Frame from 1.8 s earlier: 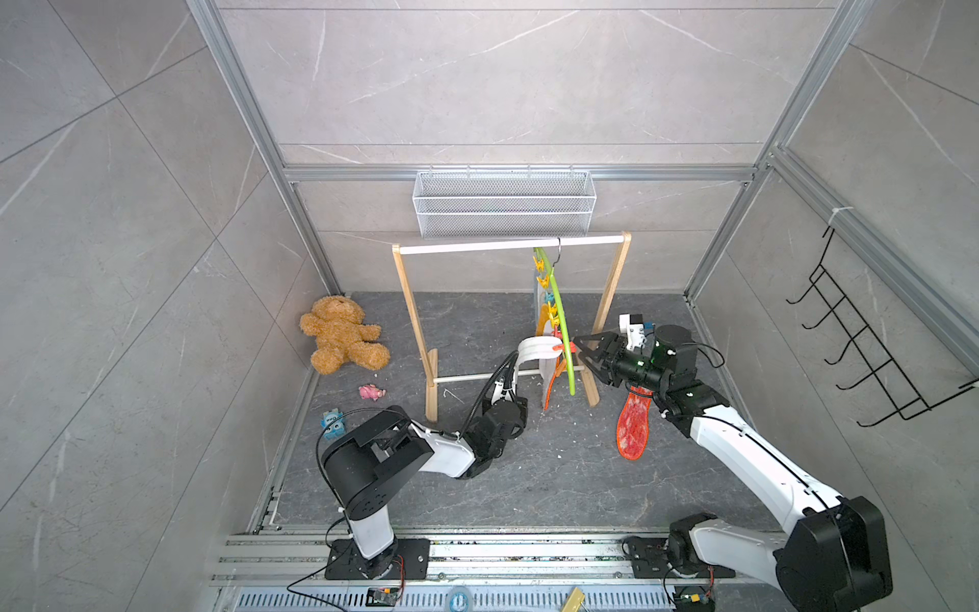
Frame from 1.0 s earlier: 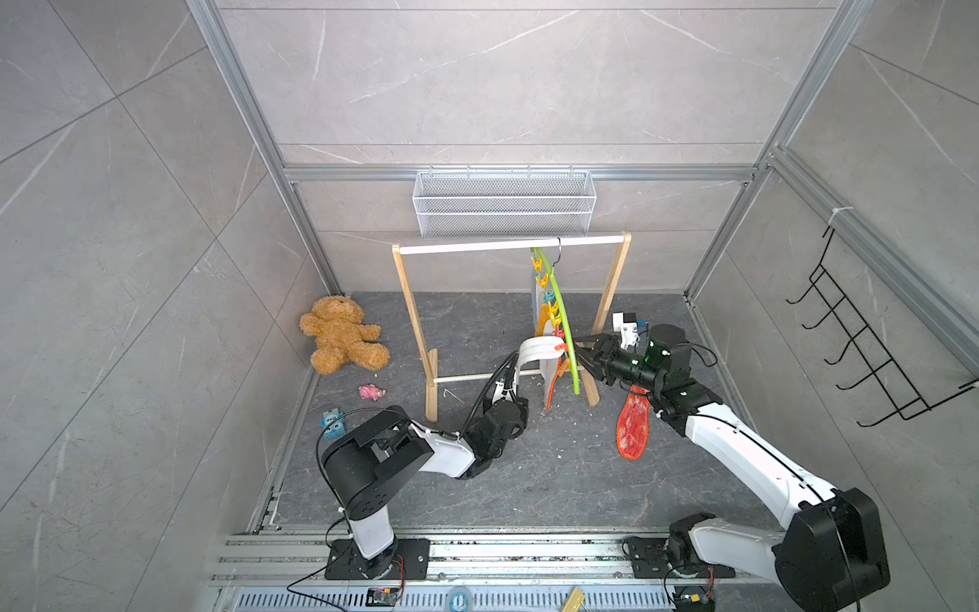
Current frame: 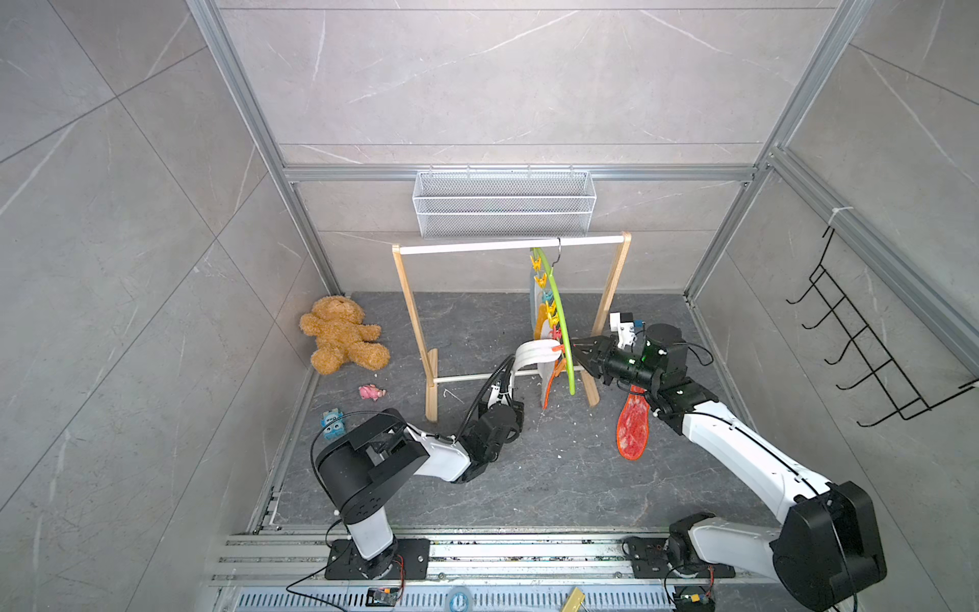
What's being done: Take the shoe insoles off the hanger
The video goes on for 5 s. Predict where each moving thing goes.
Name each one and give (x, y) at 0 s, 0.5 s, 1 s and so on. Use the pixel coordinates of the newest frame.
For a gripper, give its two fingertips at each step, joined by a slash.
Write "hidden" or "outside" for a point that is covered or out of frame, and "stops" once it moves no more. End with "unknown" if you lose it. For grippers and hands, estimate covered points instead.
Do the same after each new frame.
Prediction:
white insole: (532, 355) (502, 357) (488, 356) (486, 342) (509, 308) (520, 305) (532, 302) (563, 293) (631, 295) (649, 335) (612, 390)
left gripper: (508, 379)/(512, 379) (501, 382)/(506, 382) (494, 382)/(498, 382) (492, 376)/(497, 377) (519, 356)/(522, 361) (530, 359)/(532, 365) (542, 362)/(543, 368) (539, 366)/(533, 382) (512, 366)/(506, 387) (499, 375)/(494, 395) (484, 390)/(489, 400)
right gripper: (566, 341)/(568, 349) (566, 341)/(568, 349) (568, 336)/(572, 351) (586, 328)/(591, 341) (597, 315)/(598, 321) (581, 321)/(582, 327) (566, 326)/(566, 332) (583, 324)/(582, 329) (637, 328)/(636, 333) (650, 361)/(649, 367) (618, 407)/(618, 412)

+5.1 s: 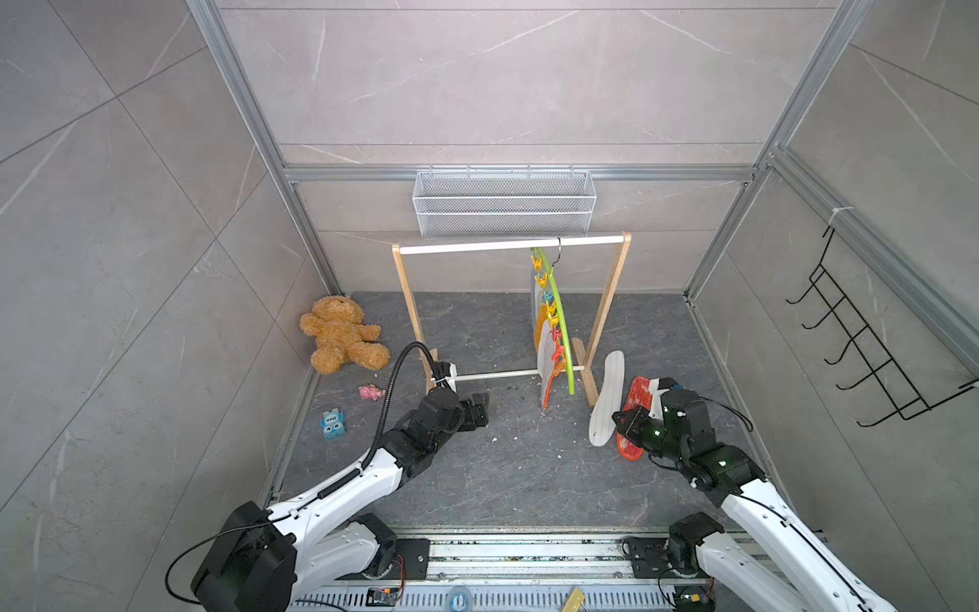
white insole: (607, 398) (588, 426) (584, 434) stops
left gripper: (482, 392)/(488, 401) (478, 390)/(485, 398) (480, 390)/(489, 397) (483, 390)/(493, 396) (485, 390)/(496, 396) (489, 393)/(500, 398) (507, 410)/(523, 414) (525, 413)/(541, 416) (535, 406)/(552, 409) (538, 401)/(554, 404) (540, 399)/(551, 401)
right gripper: (613, 413)/(613, 418) (596, 437)/(596, 442) (594, 446)/(594, 451) (591, 456)/(591, 460) (594, 454)/(594, 461) (597, 446)/(595, 457) (599, 425)/(598, 439) (602, 399)/(603, 413) stops

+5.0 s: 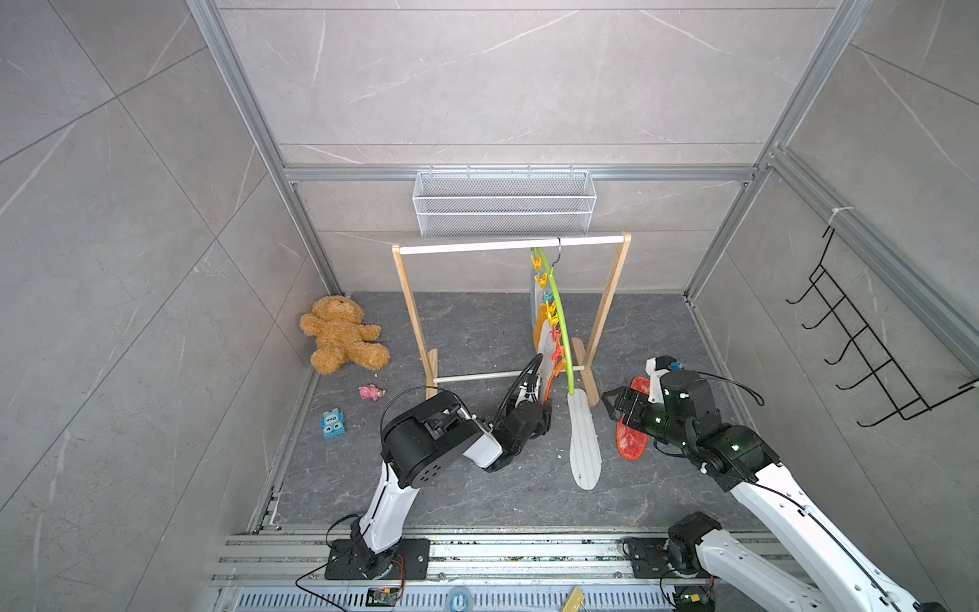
orange-edged insole: (549, 369) (546, 367) (541, 364) (540, 358) (537, 358) (535, 350) stops
left gripper: (540, 399)/(551, 401) (537, 396)/(543, 398) (529, 393)/(534, 395) (522, 386)/(526, 387) (512, 382)/(517, 382) (506, 373)/(511, 373) (503, 369)/(507, 369) stops
right gripper: (603, 392)/(604, 405) (601, 390)/(602, 403) (600, 389)/(601, 402) (597, 386)/(598, 399) (590, 379)/(593, 393) (595, 363)/(598, 378) (592, 347)/(596, 362) (589, 330)/(593, 346) (586, 324)/(590, 340) stops

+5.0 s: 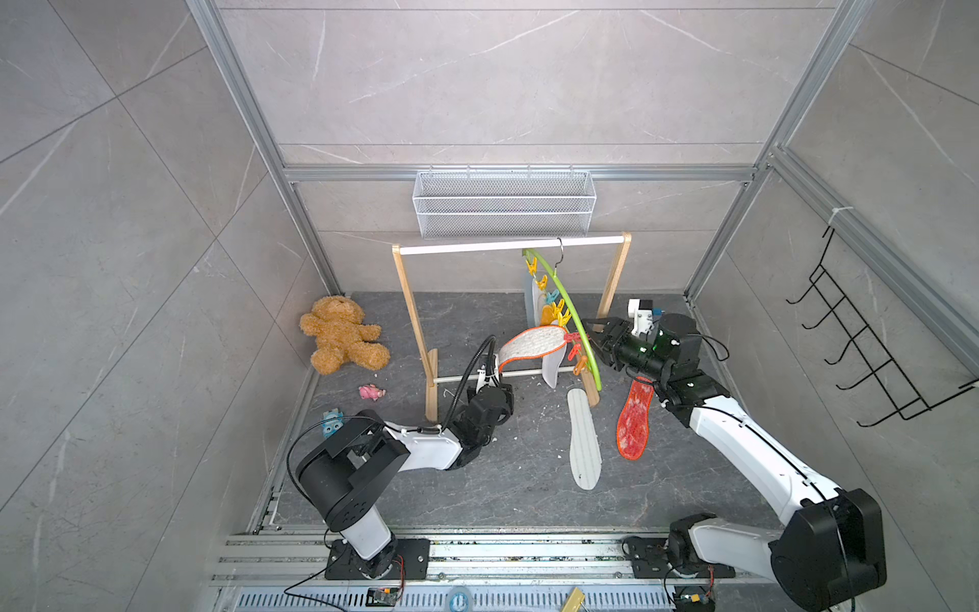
orange-edged insole: (532, 344) (532, 344) (532, 344) (532, 345) (528, 350) (523, 354) (516, 360) (512, 362) (514, 364) (521, 364) (528, 364)
left gripper: (499, 366)/(503, 366) (499, 366)/(503, 366) (499, 366)/(503, 366) (498, 366)/(502, 366) (493, 369)/(497, 369) (487, 372)/(492, 372) (479, 377)/(483, 377) (471, 378)/(476, 378) (468, 375)/(472, 376) (473, 363)/(477, 364) (478, 350)/(482, 353)
right gripper: (581, 320)/(586, 337) (581, 324)/(584, 341) (581, 328)/(583, 340) (580, 330)/(581, 338) (579, 330)/(581, 338) (576, 331)/(578, 339) (572, 332)/(574, 341) (575, 328)/(579, 343) (589, 321)/(595, 335) (566, 328)/(571, 340) (543, 335)/(546, 345)

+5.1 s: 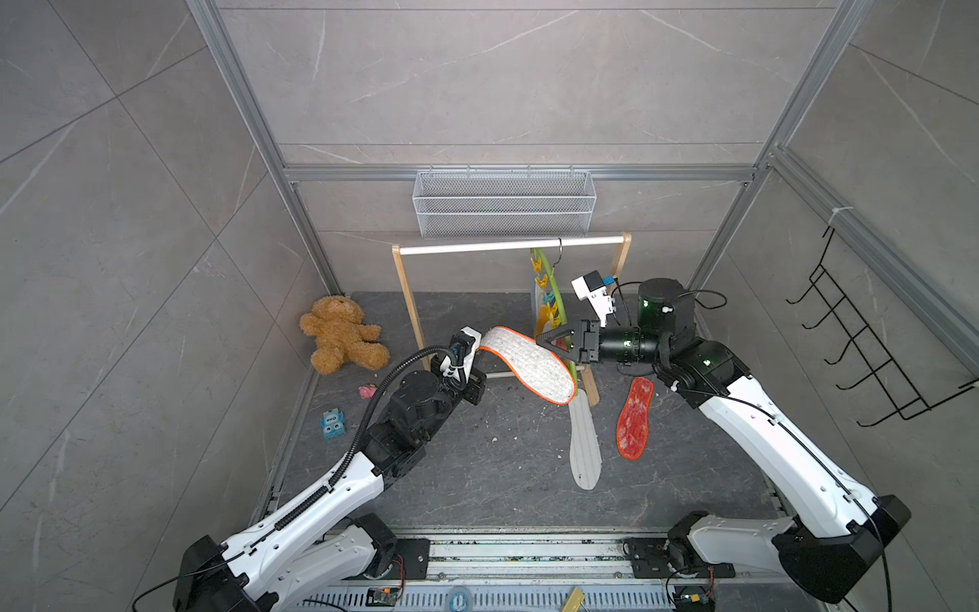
orange-edged insole: (529, 364) (526, 364) (523, 363) (521, 365) (517, 368) (535, 421) (553, 466) (558, 456) (562, 439) stops
left gripper: (479, 347)/(483, 350) (477, 346)/(482, 349) (474, 344)/(479, 347) (471, 346)/(485, 360) (467, 350)/(490, 370) (454, 364)/(477, 372) (445, 375)/(466, 372) (451, 376)/(471, 373) (455, 377)/(475, 374) stops
right gripper: (538, 337)/(541, 346) (531, 341)/(532, 346) (531, 341)/(531, 346) (530, 344)/(530, 349) (529, 350)/(529, 356) (543, 403)/(543, 408) (557, 447)/(557, 452) (564, 442)/(564, 446) (573, 433)/(573, 438) stops

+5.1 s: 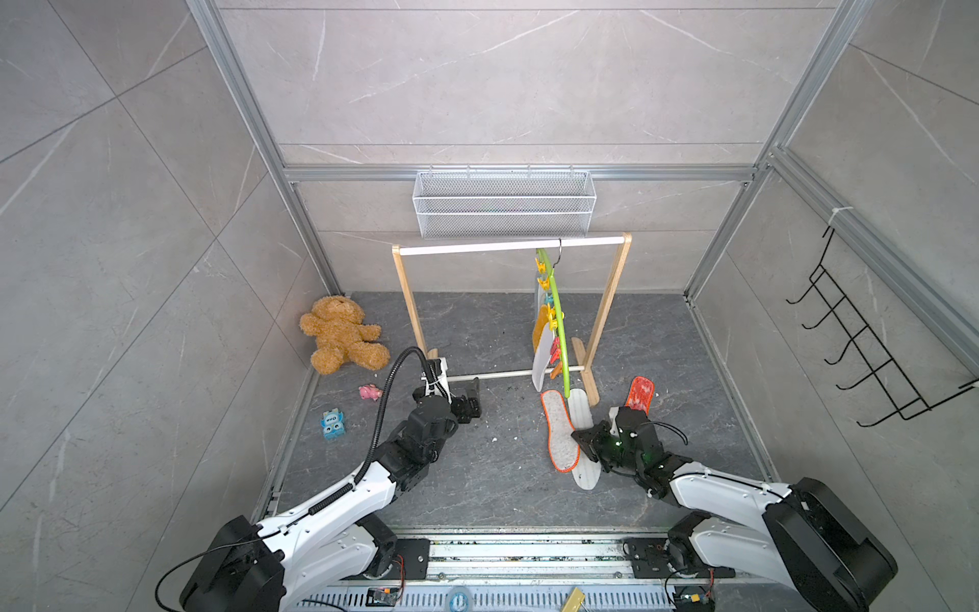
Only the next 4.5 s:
left gripper: (457, 379)/(477, 378) (457, 379)/(477, 378) (457, 379)/(477, 378) (457, 379)/(477, 378) (460, 379)/(480, 377) (472, 373)/(490, 372) (494, 377)/(510, 377) (518, 389)/(535, 390) (531, 384)/(547, 386) (533, 381)/(544, 382)
right gripper: (572, 433)/(572, 438) (567, 433)/(567, 438) (562, 434)/(562, 439) (559, 431)/(562, 439) (561, 419)/(570, 432) (577, 400)/(586, 414) (591, 390)/(598, 403) (597, 386)/(603, 400) stops

